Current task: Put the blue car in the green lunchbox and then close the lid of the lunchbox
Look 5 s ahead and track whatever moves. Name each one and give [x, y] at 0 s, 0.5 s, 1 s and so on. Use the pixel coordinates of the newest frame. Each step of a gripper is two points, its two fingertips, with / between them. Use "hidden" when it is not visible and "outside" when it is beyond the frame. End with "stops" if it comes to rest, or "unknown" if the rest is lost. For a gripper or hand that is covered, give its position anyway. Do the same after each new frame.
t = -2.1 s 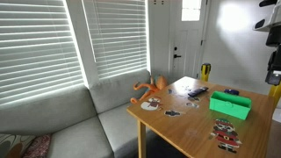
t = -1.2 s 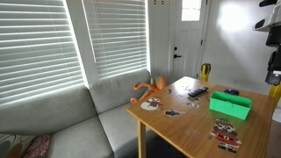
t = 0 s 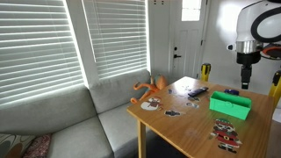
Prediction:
blue toy car: [231, 92] [231, 92] [231, 92] [231, 92] [233, 90] [236, 86] [237, 84] [234, 83] [232, 92] [232, 97] hidden
gripper: [245, 80]/[244, 88] [244, 81]/[243, 89] [239, 83]/[237, 91] [232, 87]/[231, 93] [228, 91]/[227, 94] [231, 91]/[230, 93] [234, 79]/[233, 81] [229, 83]/[228, 85] [228, 92]/[227, 95] [227, 97]/[226, 100] [227, 98]/[226, 101]

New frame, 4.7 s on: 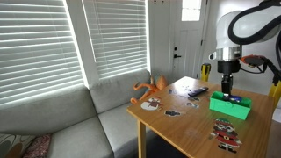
gripper: [227, 98]/[226, 100] [227, 98]/[226, 101] [227, 100]/[226, 102] [227, 100]/[226, 103] [227, 99]/[226, 101] [227, 99]/[226, 101] [226, 95]/[225, 98] [233, 81]/[231, 85] [242, 82]/[243, 85] [241, 82]/[243, 85] [238, 87]/[244, 89]

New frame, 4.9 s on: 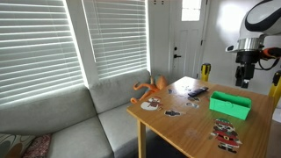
gripper: [238, 86]/[244, 88] [237, 92]/[245, 92] [245, 95]/[253, 92] [243, 98]/[249, 94] [238, 101]/[242, 94] [238, 100]/[240, 92] [237, 98]/[240, 89] [236, 93]/[238, 84] [234, 89]/[236, 80] [229, 83]/[230, 75] [225, 85]/[226, 78]

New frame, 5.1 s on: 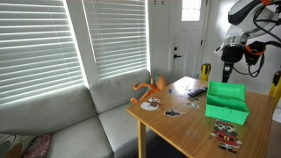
green lunchbox: [227, 103] [227, 103] [227, 104] [226, 105] [226, 106] [226, 106] [226, 108] [227, 111] stops
gripper: [225, 85]/[226, 77] [225, 82]/[228, 76] [226, 83]/[229, 78] [224, 84]/[228, 80] [223, 85]/[230, 82] [225, 90]/[234, 89] [224, 95]/[234, 95] [224, 94]/[234, 95] [224, 80]/[235, 82] [229, 58]/[238, 58] [230, 45]/[239, 45]

